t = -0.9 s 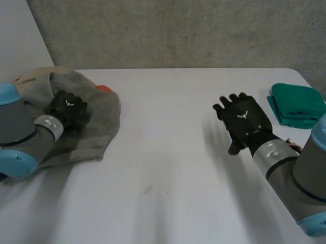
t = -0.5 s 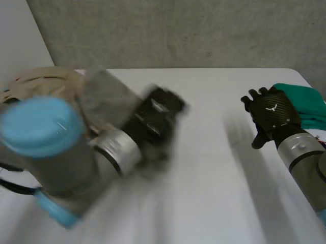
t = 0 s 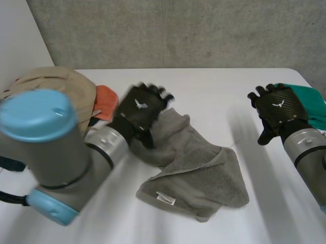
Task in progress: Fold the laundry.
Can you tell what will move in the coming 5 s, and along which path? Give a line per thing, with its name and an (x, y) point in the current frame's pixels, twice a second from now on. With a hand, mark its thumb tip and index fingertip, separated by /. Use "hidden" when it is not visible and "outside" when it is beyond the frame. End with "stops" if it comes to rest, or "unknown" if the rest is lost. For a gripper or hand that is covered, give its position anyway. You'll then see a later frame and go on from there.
gray towel: (183, 163) (181, 163) (180, 156) (179, 149) (179, 143) (181, 141) (183, 139) (191, 136) (200, 131) (197, 119) (192, 94)
left black robot hand: (150, 146)/(172, 97) (110, 138)/(126, 106) (111, 127)/(126, 92) (112, 117)/(126, 78) (113, 111)/(126, 71) (111, 125)/(125, 91) (110, 138)/(124, 112) (111, 142)/(126, 120) (111, 133)/(125, 114) (95, 102)/(110, 78) (86, 56)/(94, 33)
right black robot hand: (262, 142)/(251, 96) (200, 194)/(171, 151) (225, 160)/(205, 116) (250, 126)/(238, 81) (268, 103)/(264, 58) (264, 122)/(256, 84) (259, 141)/(248, 110) (270, 139)/(260, 112) (285, 130)/(276, 103) (302, 110)/(291, 85) (294, 59)/(284, 35)

